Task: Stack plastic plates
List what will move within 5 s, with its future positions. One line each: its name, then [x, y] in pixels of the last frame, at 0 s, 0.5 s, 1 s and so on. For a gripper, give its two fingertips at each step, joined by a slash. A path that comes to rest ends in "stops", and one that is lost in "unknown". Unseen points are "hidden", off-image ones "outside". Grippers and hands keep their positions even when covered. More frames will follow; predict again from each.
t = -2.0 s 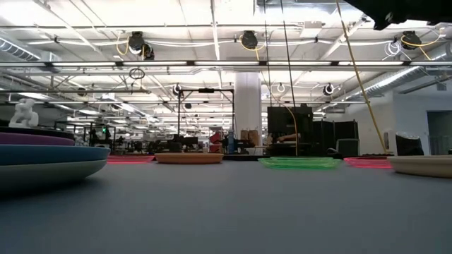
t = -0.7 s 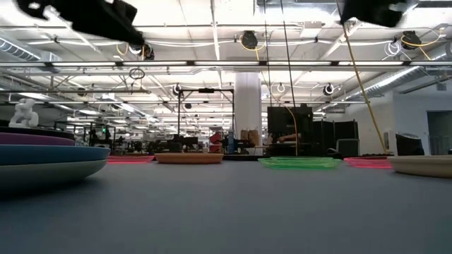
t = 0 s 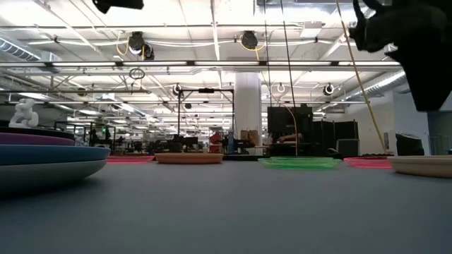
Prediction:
beige plate: [444, 167] [444, 167] [440, 166] [396, 133] [296, 121] [188, 102] [88, 86] [39, 81] [29, 95] [26, 97] [22, 96]
robot's left gripper: [142, 5]/[141, 2] [121, 14]/[120, 11] [114, 17]/[113, 14] [105, 23]/[103, 21] stops
robot's right gripper: [419, 115]/[429, 114] [424, 170]/[434, 164] [434, 178]/[435, 177] [388, 121]/[388, 121] [273, 108]/[273, 108] [176, 88]/[176, 88] [118, 95]/[118, 95] [76, 92]/[75, 91] [68, 88]/[64, 79] [56, 78]/[53, 69] [61, 81]/[58, 73]

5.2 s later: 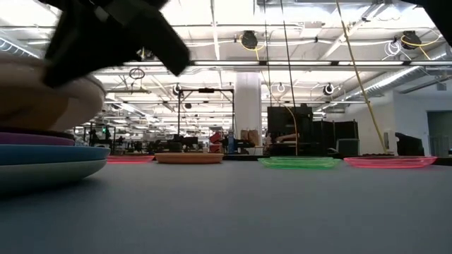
beige plate: [21, 96] [18, 91] [11, 131] [11, 131] [11, 131] [11, 131] [11, 131] [11, 131] [11, 131] [11, 131] hidden
orange plate: [189, 158] [189, 158] [189, 158] [189, 158] [189, 158] [189, 158] [189, 158] [181, 152] [166, 143] [152, 134] [124, 128]
robot's left gripper: [107, 23]/[106, 22] [107, 23]/[106, 22] [107, 23]/[106, 22] [107, 23]/[106, 22] [107, 23]/[106, 22] [103, 29]/[102, 27] [100, 30]/[99, 29] [100, 30]/[99, 28] [100, 30]/[99, 28] stops
robot's right gripper: [42, 69]/[39, 61] [39, 64]/[37, 58] [46, 73]/[43, 51] [149, 96]/[150, 87] [159, 114]/[163, 112] [164, 142]/[167, 140] [175, 152]/[178, 150] [175, 162]/[179, 160] [177, 165]/[177, 164] [161, 139]/[161, 139] [79, 91]/[79, 91]

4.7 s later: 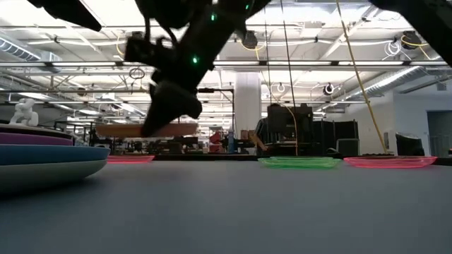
orange plate: [146, 130] [110, 127] [73, 124] [44, 122] [44, 122] [44, 122] [37, 121] [20, 120] [11, 121] stops
robot's left gripper: [101, 30]/[100, 28] [103, 27]/[103, 26] [105, 25]/[105, 24] [105, 25]/[105, 24] [101, 29]/[101, 27] [94, 50]/[92, 47] outside outside outside [48, 82]/[37, 79] [82, 68]/[74, 64]
robot's right gripper: [140, 132]/[140, 132] [53, 78]/[53, 77] [20, 54]/[22, 53] [28, 59]/[34, 56] [142, 33]/[143, 32] [200, 50]/[200, 50] [223, 11]/[223, 11] [223, 10]/[223, 10] [224, 13]/[224, 14] [226, 26]/[226, 26] [227, 27]/[227, 28]

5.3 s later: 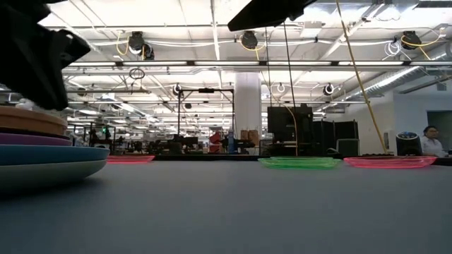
translucent green plate: [299, 164] [299, 164] [299, 164] [299, 164] [299, 164] [299, 164] [299, 164] [298, 164] [291, 163] [286, 163] [262, 140]
robot's left gripper: [63, 105]/[52, 104] [28, 119]/[14, 118] [65, 33]/[54, 30] [110, 36]/[107, 38] [106, 48]/[105, 49] stops
robot's right gripper: [227, 27]/[227, 28] [227, 27]/[227, 28] [230, 41]/[230, 41] [306, 114]/[306, 114] [323, 123]/[328, 122] [322, 144]/[328, 143] [318, 160]/[328, 161] [318, 167]/[327, 168] [307, 165]/[315, 166] [310, 165]/[310, 165] [286, 134]/[286, 134]

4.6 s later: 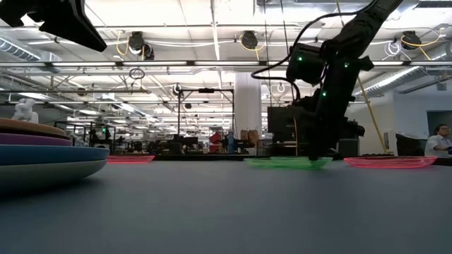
translucent green plate: [286, 163] [256, 135] [210, 87] [114, 88] [41, 90] [25, 119] hidden hidden hidden hidden hidden
robot's left gripper: [106, 49]/[104, 50] [107, 48]/[105, 49] [116, 29]/[116, 31] outside outside outside outside outside [128, 32]/[129, 31] [134, 82]/[135, 82] [135, 127]/[135, 128]
robot's right gripper: [309, 163]/[309, 163] [280, 128]/[280, 128] [243, 99]/[243, 99] [168, 97]/[168, 97] [102, 98]/[102, 98] [91, 96]/[99, 104] [91, 90]/[100, 98] [169, 69]/[174, 74] [248, 44]/[249, 48] [275, 49]/[276, 53] [277, 50]/[277, 54]

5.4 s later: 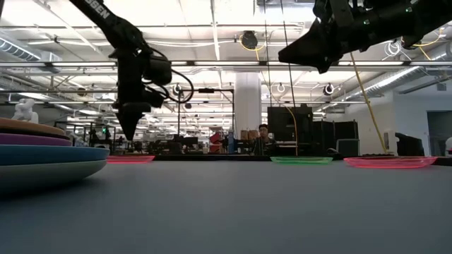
robot's left gripper: [130, 139]/[131, 140] [132, 140]/[133, 140] [133, 140]/[133, 140] [133, 140]/[136, 140] [133, 143]/[137, 143] [129, 152]/[132, 153] [133, 152]/[136, 153] [136, 152]/[139, 153] [133, 165]/[137, 167] stops

